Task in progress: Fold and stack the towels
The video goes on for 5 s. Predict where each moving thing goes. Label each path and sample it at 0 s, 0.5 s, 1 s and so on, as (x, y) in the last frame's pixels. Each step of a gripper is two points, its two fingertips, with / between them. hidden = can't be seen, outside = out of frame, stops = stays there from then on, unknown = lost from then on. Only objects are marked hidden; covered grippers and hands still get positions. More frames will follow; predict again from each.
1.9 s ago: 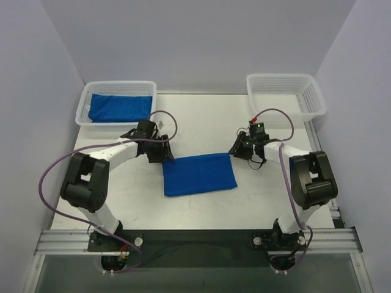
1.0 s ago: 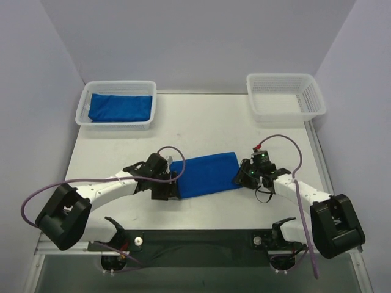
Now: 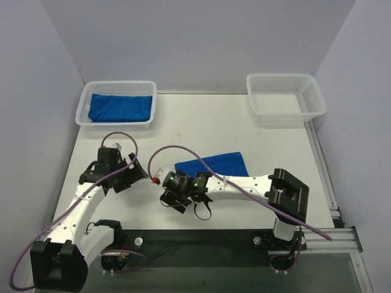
folded blue towel: (211, 176) (211, 176) (211, 176) (217, 173) (215, 173) (212, 174) (212, 174) (212, 174) (209, 175) (197, 162) (178, 132)
robot's left gripper: (130, 186)/(147, 175) (133, 188)/(149, 178) (136, 190)/(153, 181) (153, 188)/(169, 178) (168, 183)/(182, 172) (174, 183)/(187, 170) (180, 181)/(191, 168) (181, 180)/(188, 171) (181, 178)/(182, 177) (177, 149)/(179, 149) (161, 109)/(162, 109)
robot's right gripper: (179, 204)/(186, 190) (181, 203)/(184, 195) (185, 196)/(186, 194) (192, 189)/(192, 189) (186, 186)/(186, 186) (186, 186)/(186, 186) (187, 185)/(187, 184) (187, 183)/(187, 183) (184, 188)/(195, 181) (205, 187)/(218, 176) (218, 187)/(232, 177)

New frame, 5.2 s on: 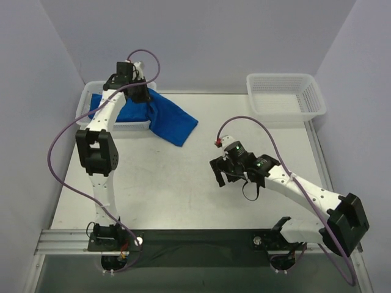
folded blue towel: (169, 118) (140, 103) (132, 100) (125, 104) (121, 106) stops
robot's left gripper: (150, 100)/(152, 99) (120, 87)/(121, 86) (109, 95)/(110, 95) (98, 92)/(99, 92) (85, 98)/(97, 94) (81, 79)/(87, 77) (99, 96)/(102, 94) (99, 96)/(101, 95) (96, 91)/(103, 88) (95, 94)/(100, 92) (92, 107)/(96, 105)
robot's right gripper: (217, 180)/(231, 171) (208, 160)/(222, 152) (206, 156)/(219, 148) (204, 154)/(217, 146) (203, 154)/(216, 146) (205, 154)/(219, 147) (212, 153)/(227, 147) (211, 150)/(226, 146) (212, 151)/(227, 147) (215, 153)/(231, 149) (216, 154)/(231, 149)

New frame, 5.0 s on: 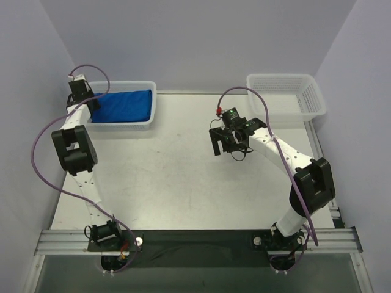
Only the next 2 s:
robot's left gripper: (93, 107)/(97, 105) (84, 111)/(96, 105) (76, 111)/(97, 100) (71, 171)/(94, 159) (74, 174)/(97, 162)
robot's right gripper: (216, 154)/(231, 149) (225, 155)/(242, 150) (257, 149)/(280, 148) (272, 165)/(298, 166) (281, 171)/(306, 174)

